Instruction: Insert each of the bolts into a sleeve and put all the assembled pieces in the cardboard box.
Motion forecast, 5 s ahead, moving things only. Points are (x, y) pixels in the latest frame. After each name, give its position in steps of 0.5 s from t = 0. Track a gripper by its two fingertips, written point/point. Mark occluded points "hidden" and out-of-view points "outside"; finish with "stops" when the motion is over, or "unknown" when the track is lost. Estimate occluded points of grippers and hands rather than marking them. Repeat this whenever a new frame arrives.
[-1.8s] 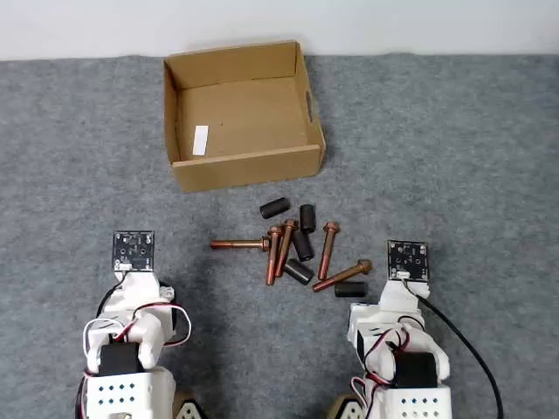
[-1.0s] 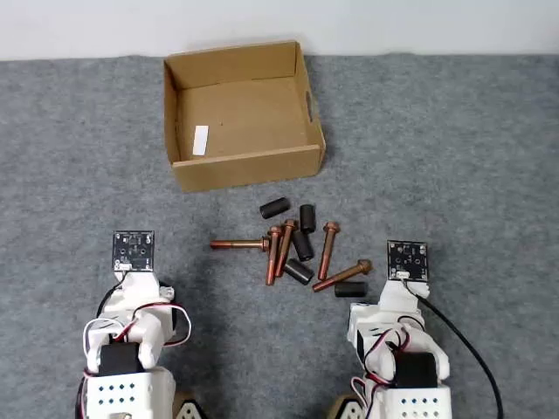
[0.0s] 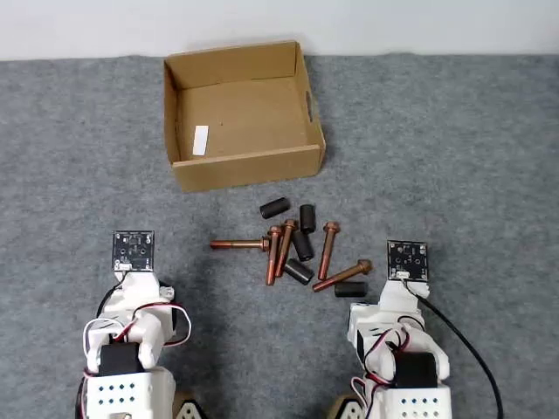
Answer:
right gripper: (370, 300)/(377, 300) (370, 300)/(377, 300) (368, 287)/(382, 287) (337, 280)/(355, 273) (306, 273)/(328, 259) (295, 278)/(314, 260) (291, 278)/(307, 262) (293, 271)/(305, 259) (307, 263)/(320, 253) (343, 262)/(357, 256) (396, 266)/(413, 265)

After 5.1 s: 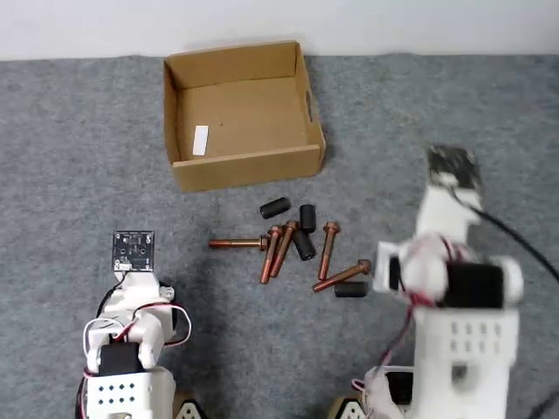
black sleeve: hidden hidden hidden hidden hidden hidden hidden hidden (445, 300) (406, 296) (367, 292)
copper bolt: (239, 243) (239, 243) (239, 243) (239, 243) (239, 243) (239, 243) (239, 243) (240, 241) hidden hidden (200, 255)
left gripper: (155, 285)/(162, 285) (163, 273)/(170, 274) (170, 253)/(177, 254) (196, 234)/(201, 242) (226, 223)/(228, 247) (244, 221)/(245, 246) (253, 232)/(254, 250) (254, 233)/(255, 244) (234, 231)/(238, 243) (216, 236)/(225, 246) (198, 242)/(213, 248)
right gripper: (407, 266)/(424, 266) (435, 294)/(451, 299) (450, 308)/(465, 317) (451, 309)/(466, 319) (452, 309)/(466, 319) (452, 309)/(466, 319) (452, 309)/(466, 319) (452, 309)/(466, 319) (434, 295)/(454, 302) (395, 293)/(416, 295) (356, 291)/(377, 287)

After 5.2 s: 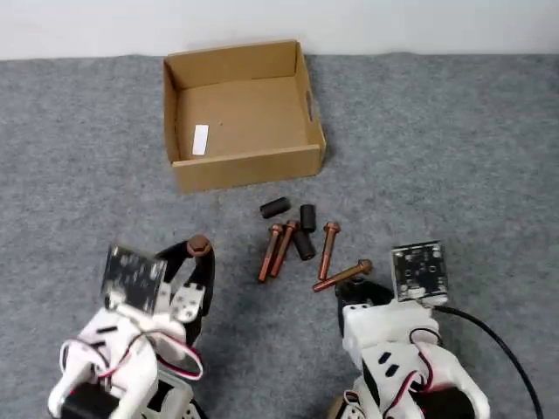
black sleeve: (351, 291) (325, 294) (299, 297) (283, 299) (283, 299) (284, 300) (287, 295) (298, 283) (309, 212) (296, 113) hidden
copper bolt: (200, 255) (224, 258) (248, 262) (262, 264) (266, 271) (274, 285) (285, 286) (299, 275) (311, 203) (297, 105) (286, 105)
left gripper: (191, 244)/(208, 250) (212, 245)/(230, 252) (232, 247)/(252, 254) (245, 248)/(265, 256) (250, 258)/(270, 266) (259, 275)/(281, 286) (258, 277)/(283, 292) (242, 274)/(267, 288) (183, 251)/(190, 252) (186, 256)/(193, 257) (186, 256)/(193, 257)
right gripper: (341, 291)/(362, 285) (314, 295)/(335, 287) (288, 300)/(309, 289) (272, 302)/(292, 289) (272, 303)/(292, 289) (273, 304)/(293, 289) (278, 298)/(297, 283) (289, 283)/(309, 269) (297, 210)/(320, 203) (285, 112)/(306, 107) (277, 114)/(295, 110)

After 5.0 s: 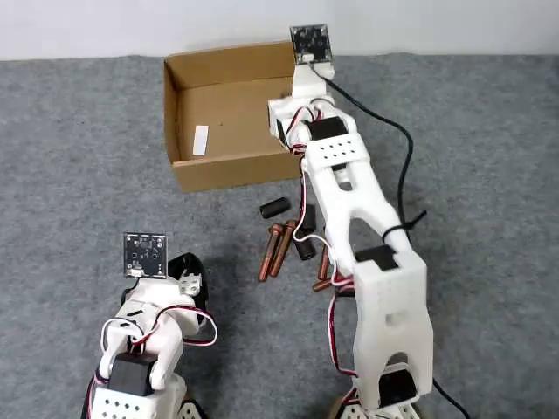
copper bolt: (286, 105) hidden hidden hidden hidden hidden hidden hidden hidden (296, 142) (296, 142)
black sleeve: (307, 218) (307, 218) (307, 218) (307, 218) (307, 218) (307, 218) (309, 218) hidden hidden hidden (401, 271)
left gripper: (186, 256)/(193, 257) (186, 256)/(193, 257) (186, 256)/(193, 257) (186, 256)/(193, 257) (186, 258)/(193, 258) (186, 258)/(193, 258) (186, 258)/(193, 258) (186, 258)/(193, 258) (186, 258)/(193, 258) (190, 259)/(197, 260) (204, 259)/(211, 261)
right gripper: (277, 114)/(295, 110) (285, 145)/(302, 141) (282, 141)/(307, 135) (284, 161)/(308, 156) (292, 189)/(316, 185) (296, 210)/(320, 207) (299, 220)/(319, 217) (321, 226)/(338, 225) (354, 236)/(371, 237) (382, 250)/(400, 253) (387, 270)/(409, 278)

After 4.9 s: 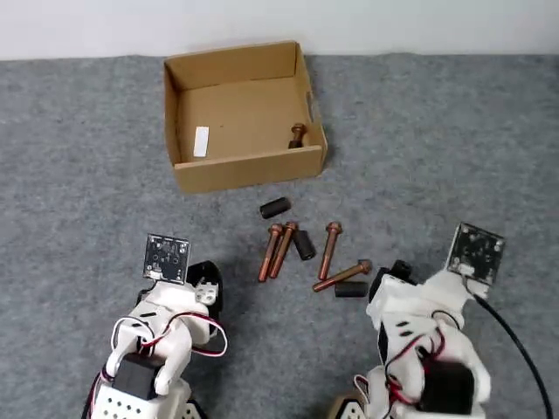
black sleeve: (400, 271) (403, 269) (403, 269) (403, 269) (403, 269) (403, 269) (403, 269) (403, 269) (387, 269) (364, 271) (336, 277)
copper bolt: (270, 252) (270, 252) (270, 252) (270, 252) (270, 252) (270, 252) (267, 252) (259, 242) (247, 245) (238, 247) (231, 243)
left gripper: (204, 263)/(211, 264) (204, 244)/(211, 245) (205, 227)/(213, 229) (238, 217)/(253, 220) (269, 216)/(288, 221) (262, 228)/(285, 233) (261, 234)/(278, 238) (257, 225)/(270, 228) (243, 226)/(258, 230) (231, 231)/(248, 234) (223, 232)/(241, 236)
right gripper: (387, 271)/(409, 278) (390, 268)/(412, 278) (390, 268)/(412, 278) (390, 268)/(412, 278) (390, 268)/(412, 278) (390, 268)/(412, 278) (390, 268)/(412, 278) (390, 268)/(412, 278) (374, 269)/(397, 276) (351, 273)/(374, 276) (324, 283)/(347, 280)

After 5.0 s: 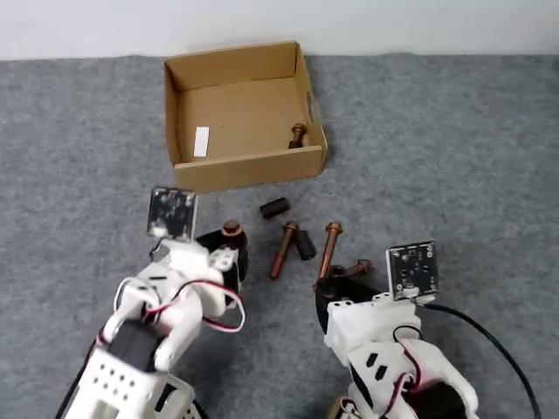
black sleeve: (336, 277) (308, 292) (297, 299) (293, 297) (290, 296) (290, 298) (289, 300) (289, 301) (288, 300) (328, 276) (313, 188)
copper bolt: (231, 243) (225, 243) (266, 252) (268, 258) (271, 264) (277, 275) (284, 285) (288, 294) (288, 293) (329, 268) (314, 181)
left gripper: (223, 232)/(241, 236) (215, 231)/(234, 236) (248, 234)/(269, 243) (251, 239)/(272, 248) (253, 244)/(274, 253) (263, 256)/(283, 270) (272, 268)/(291, 287) (279, 278)/(298, 300) (239, 252)/(249, 260) (192, 255)/(200, 257) (180, 257)/(187, 258)
right gripper: (324, 283)/(347, 280) (297, 299)/(319, 292) (286, 307)/(307, 298) (283, 305)/(304, 294) (279, 303)/(300, 291) (279, 304)/(300, 290) (279, 305)/(300, 290) (279, 306)/(299, 290) (278, 303)/(299, 287) (316, 274)/(339, 267) (299, 188)/(323, 183)

